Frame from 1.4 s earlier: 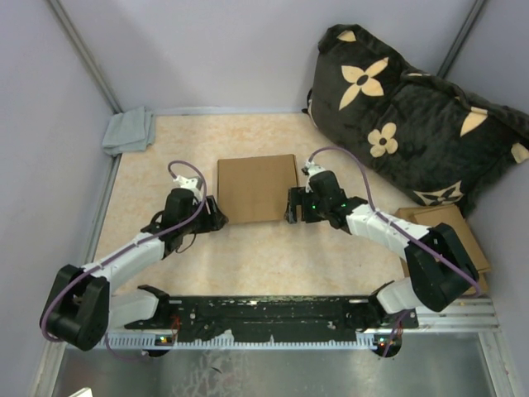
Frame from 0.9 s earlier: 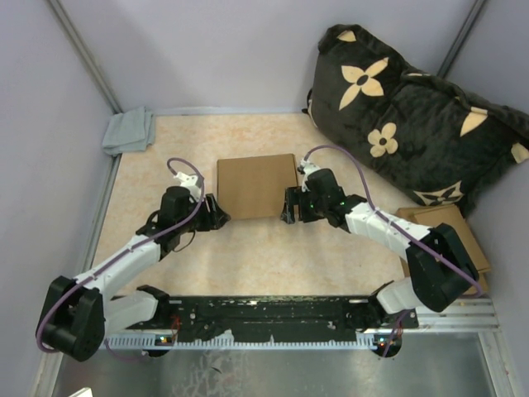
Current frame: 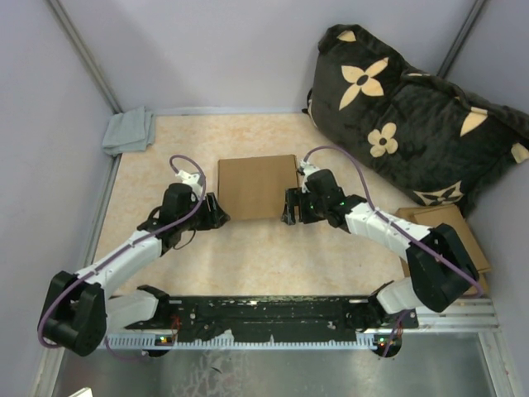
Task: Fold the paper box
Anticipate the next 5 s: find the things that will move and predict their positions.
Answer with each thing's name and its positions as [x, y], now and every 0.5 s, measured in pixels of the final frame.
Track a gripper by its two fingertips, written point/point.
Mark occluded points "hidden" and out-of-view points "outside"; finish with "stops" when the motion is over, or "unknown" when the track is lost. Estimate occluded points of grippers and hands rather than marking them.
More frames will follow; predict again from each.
brown cardboard box: [258, 187] [257, 188] [260, 184] [261, 182] [268, 181] [267, 178] [269, 181] [267, 187] [268, 185] [268, 186] [268, 195]
robot's left gripper: [218, 218]/[229, 217] [219, 222]/[228, 221] [229, 220]/[229, 220] [225, 202]/[228, 201] [246, 172]/[249, 172] [252, 172]/[252, 172] [250, 177]/[254, 177] [268, 162]/[274, 162] [280, 172]/[284, 173] [281, 176]/[284, 177] [272, 182]/[279, 184]
robot's right gripper: [282, 218]/[301, 215] [286, 219]/[301, 217] [300, 220]/[304, 219] [286, 216]/[287, 216] [245, 217]/[245, 217] [237, 208]/[238, 208] [258, 210]/[258, 210] [303, 218]/[304, 218] [305, 215]/[305, 215] [298, 202]/[298, 202] [305, 193]/[318, 192]

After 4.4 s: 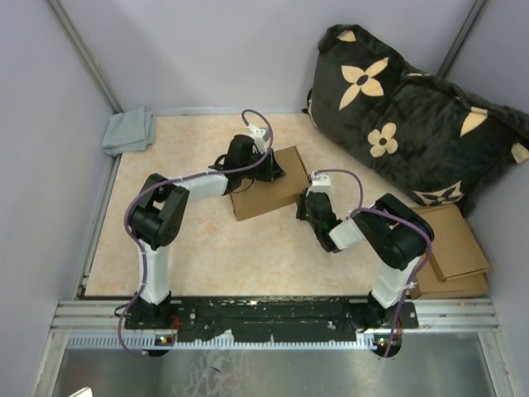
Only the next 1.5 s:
brown cardboard box: [268, 183] [268, 195] stops
robot's left gripper: [282, 176]/[285, 176] [281, 184]/[286, 186] [227, 183]/[249, 190] [211, 208]/[235, 209]
robot's right gripper: [298, 200]/[299, 200] [302, 192]/[304, 192] [312, 205]/[340, 204] [309, 211]/[336, 210]

